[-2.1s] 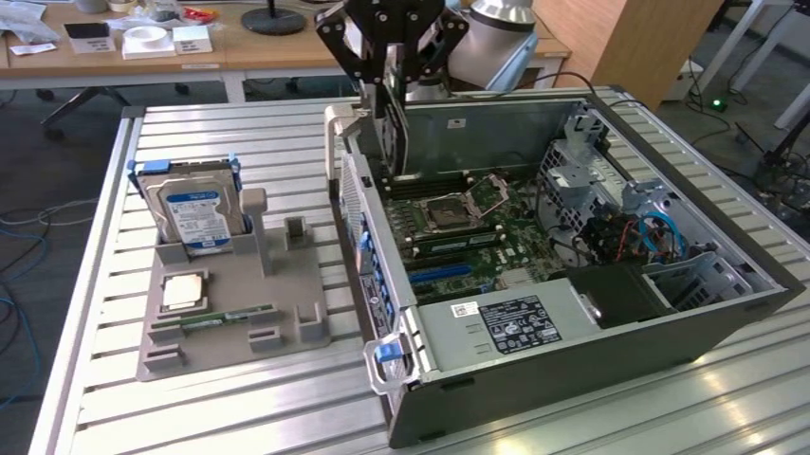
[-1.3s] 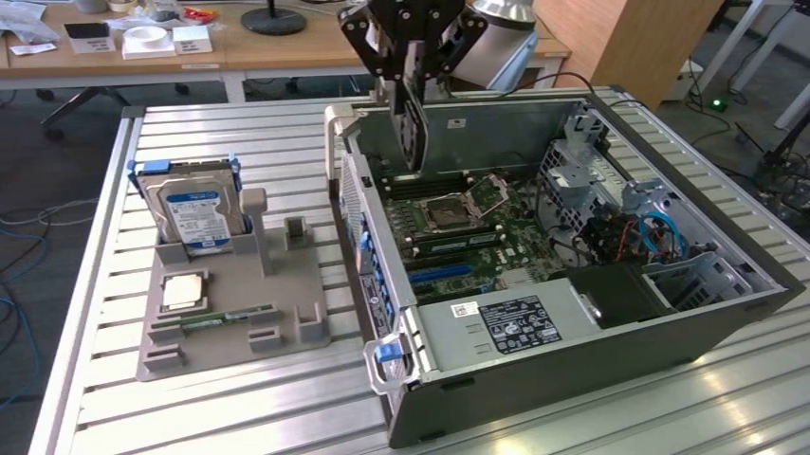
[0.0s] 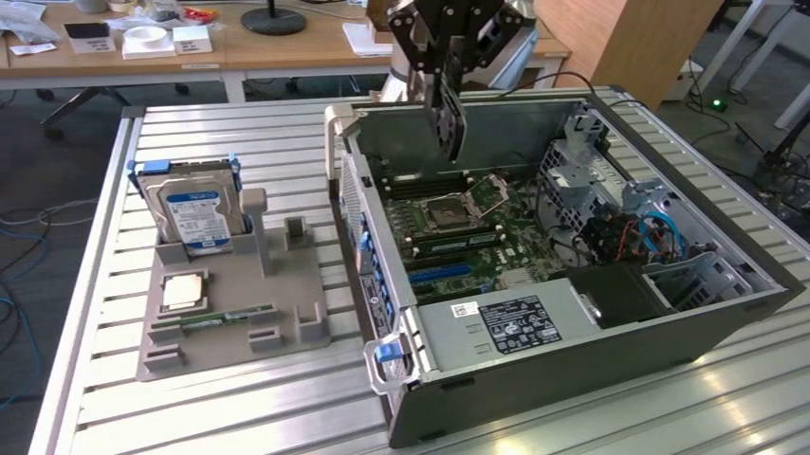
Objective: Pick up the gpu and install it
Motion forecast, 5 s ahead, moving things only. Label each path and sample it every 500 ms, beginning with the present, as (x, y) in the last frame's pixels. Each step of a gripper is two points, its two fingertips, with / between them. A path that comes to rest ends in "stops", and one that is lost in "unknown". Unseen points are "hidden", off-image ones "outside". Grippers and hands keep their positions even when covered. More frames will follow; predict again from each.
black graphics card: (447, 107) (459, 104) (470, 101) (480, 98) (490, 95) (500, 92) (502, 91) (505, 91) (508, 90) (514, 89) (522, 87)
gripper: (447, 103)/(433, 104) (460, 100)/(446, 101) (472, 97)/(458, 98) (483, 95)/(469, 95) (493, 92)/(480, 93) (502, 89)/(489, 90) (509, 88)/(497, 88) (511, 87)/(498, 88) (511, 87)/(498, 88) (516, 87)/(504, 87) (527, 86)/(514, 87)

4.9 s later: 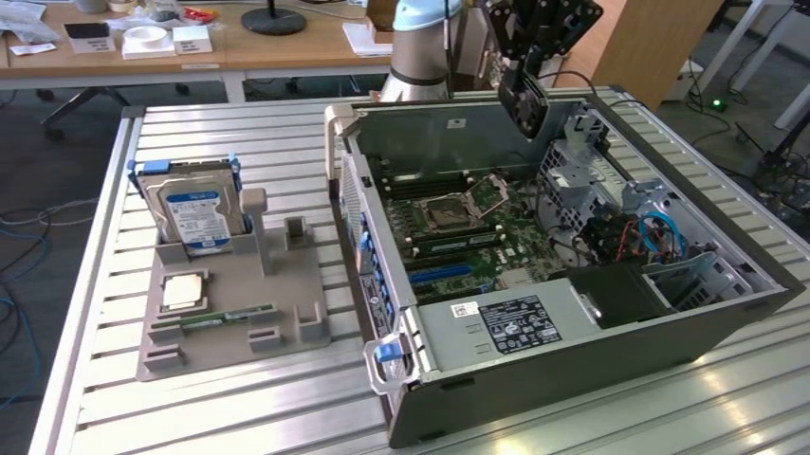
black graphics card: (520, 87) (531, 86) (543, 86) (553, 84) (559, 83) (562, 83) (566, 87) (570, 91) (574, 94) (579, 98) (581, 100)
gripper: (524, 86)/(512, 87) (537, 85)/(525, 86) (549, 85)/(537, 85) (561, 84)/(550, 84) (568, 83)/(557, 84) (568, 83)/(557, 84) (571, 85)/(560, 85) (575, 88)/(564, 89) (581, 93)/(570, 94) (587, 98)/(575, 98) (588, 99)/(576, 99)

